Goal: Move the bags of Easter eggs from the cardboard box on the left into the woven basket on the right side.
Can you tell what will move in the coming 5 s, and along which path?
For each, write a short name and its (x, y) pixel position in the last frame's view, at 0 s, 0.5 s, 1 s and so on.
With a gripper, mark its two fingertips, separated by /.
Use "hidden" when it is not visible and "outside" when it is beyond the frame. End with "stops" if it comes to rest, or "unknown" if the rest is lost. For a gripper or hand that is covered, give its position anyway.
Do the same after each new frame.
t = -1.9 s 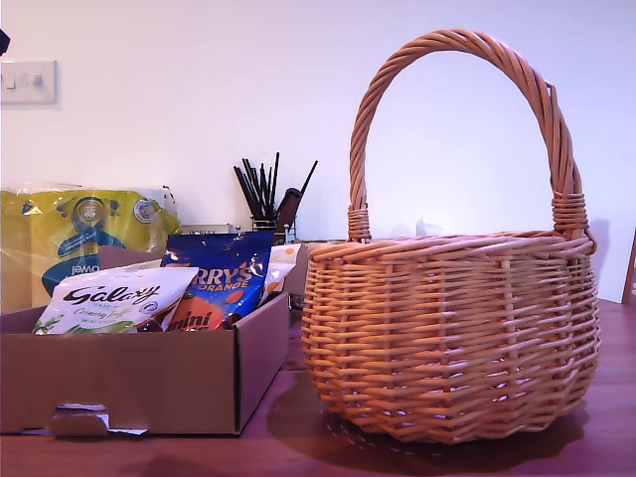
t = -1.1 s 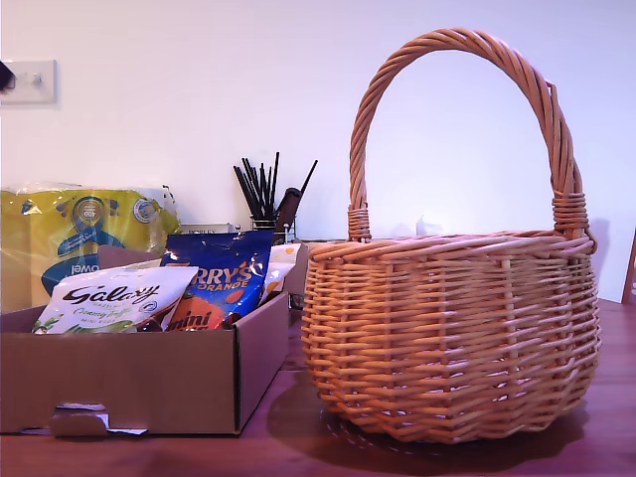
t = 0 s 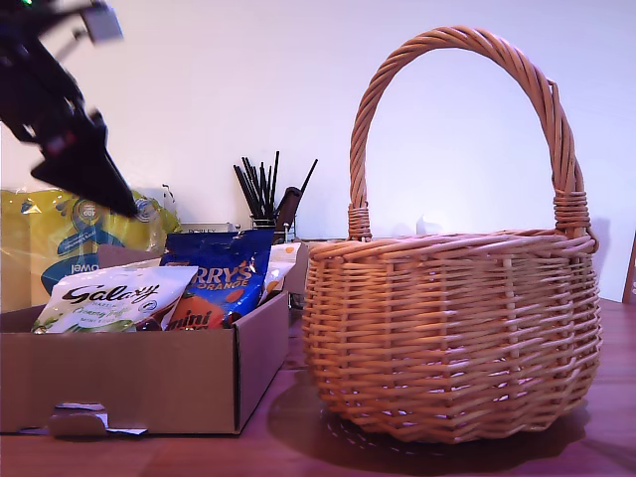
white Galaxy egg bag: (111, 318) (108, 318) (94, 318) (81, 318) (118, 269) (160, 215) (208, 153) (228, 75) (247, 17) (337, 87) (425, 164)
black robot gripper: (135, 215)/(137, 211) (115, 309)/(119, 303) (104, 332)/(109, 320) (93, 355)/(98, 338) (136, 294)/(137, 279) (186, 223)/(181, 212) (238, 146)/(228, 139) outside outside (383, 76)/(371, 74) (455, 155)/(443, 156)

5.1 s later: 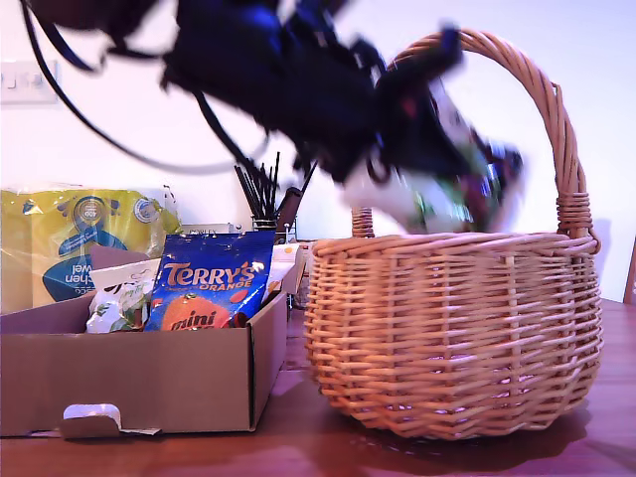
blue Terry's egg bag: (206, 297) (206, 297) (206, 297) (206, 297) (206, 297) (206, 297) (207, 296) (209, 295) (204, 288) (186, 280) (194, 284)
black robot gripper: (469, 171)/(457, 173) (483, 168)/(452, 179) (498, 165)/(446, 185) (470, 185)/(446, 194) (311, 157)/(300, 159) (172, 162)/(171, 159) (153, 197)/(150, 193) (183, 239)/(173, 236) (198, 276)/(168, 277) (201, 312)/(154, 304) (197, 343)/(173, 333)

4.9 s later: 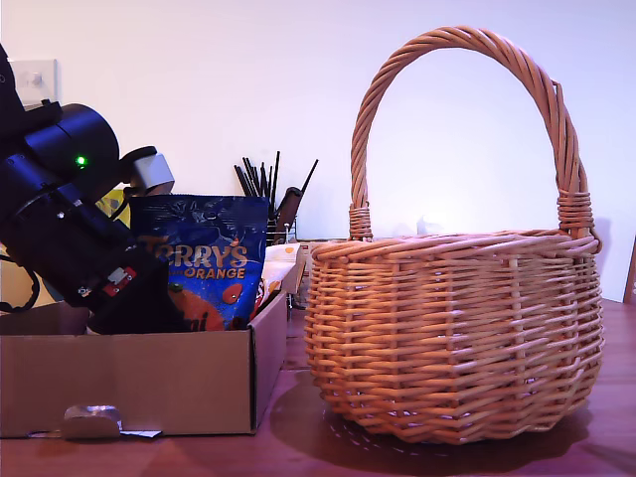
blue Terry's egg bag: (195, 283) (192, 285) (209, 164) (320, 156) (406, 174) (442, 179) (452, 200) (469, 231) (448, 244) (453, 250) (462, 250)
black robot gripper: (201, 345)/(171, 333) (189, 340)/(179, 333) (229, 203)/(218, 199) (344, 165)/(328, 169) (428, 169)/(404, 190) (464, 169)/(441, 200) (476, 160)/(442, 202) (476, 149)/(433, 193) (409, 140)/(391, 157) (336, 167)/(331, 171) (221, 176)/(221, 174)

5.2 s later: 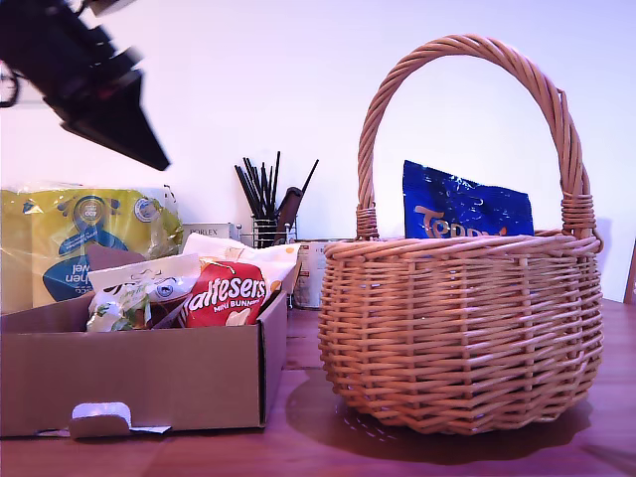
white Galaxy egg bag: (141, 314) (141, 314) (141, 314) (138, 319) (140, 331) (134, 349) (130, 354) (112, 328) (144, 248) (246, 176) (332, 141)
red and white Maltesers bag: (230, 299) (230, 299) (230, 299) (228, 299) (220, 300) (217, 301) (217, 301) (213, 302) stops
cardboard box: (142, 355) (142, 355) (142, 355) (142, 356) (147, 364) (148, 370) (148, 371) (134, 370) (127, 368) stops
black robot gripper: (165, 168)/(168, 164) (160, 227)/(163, 223) (167, 270)/(171, 265) (146, 303)/(151, 297) (143, 314)/(149, 308) (144, 348)/(149, 339) (145, 359)/(150, 351) (134, 330)/(139, 323) (169, 239)/(169, 236) (256, 162)/(248, 163) (333, 122)/(324, 127)

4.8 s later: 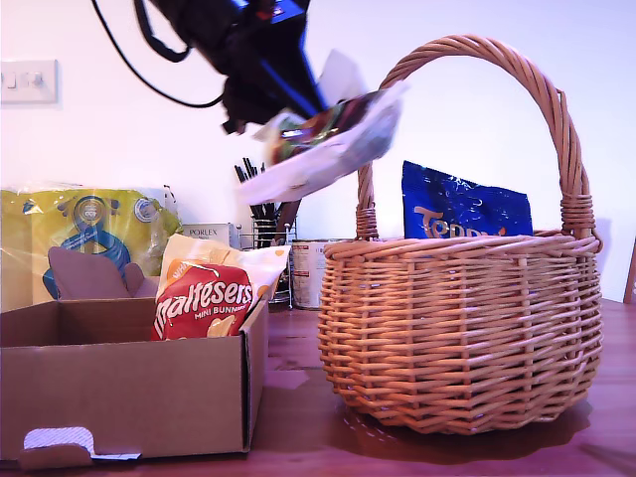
white Galaxy egg bag: (323, 134) (346, 152) (382, 154) (426, 164) (448, 210) (457, 233) (463, 244) stops
black robot gripper: (325, 116)/(316, 120) (344, 131)/(335, 137) (376, 132)/(367, 138) (419, 147)/(411, 153) (454, 201)/(444, 204) (493, 213)/(441, 211) (463, 156)/(408, 177) (367, 168)/(326, 188) (258, 174)/(240, 181) (175, 189)/(177, 184) (190, 247)/(193, 242)

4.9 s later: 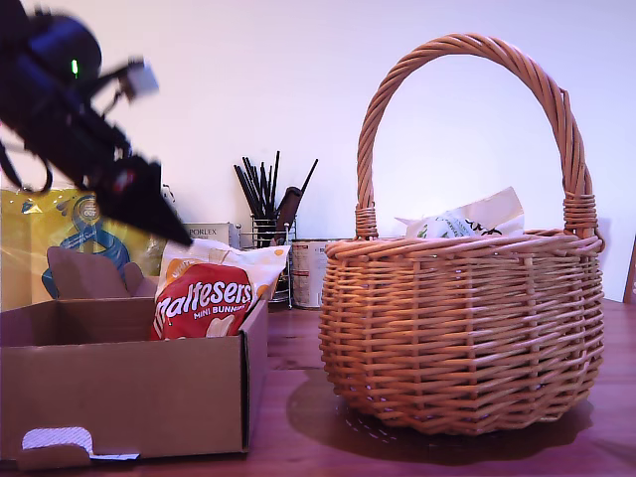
red and white Maltesers bag: (211, 302) (211, 301) (199, 290) (180, 274) (162, 257) (225, 180) (339, 129) (447, 177) (444, 219) (436, 218) (440, 222)
black robot gripper: (190, 244)/(192, 240) (192, 259)/(195, 253) (191, 266)/(194, 259) (189, 269)/(190, 261) (186, 271)/(186, 262) (258, 200)/(254, 191) (374, 148)/(367, 140) (482, 197)/(474, 189) (475, 260)/(464, 248) (421, 159)/(408, 161) (288, 126)/(276, 132)

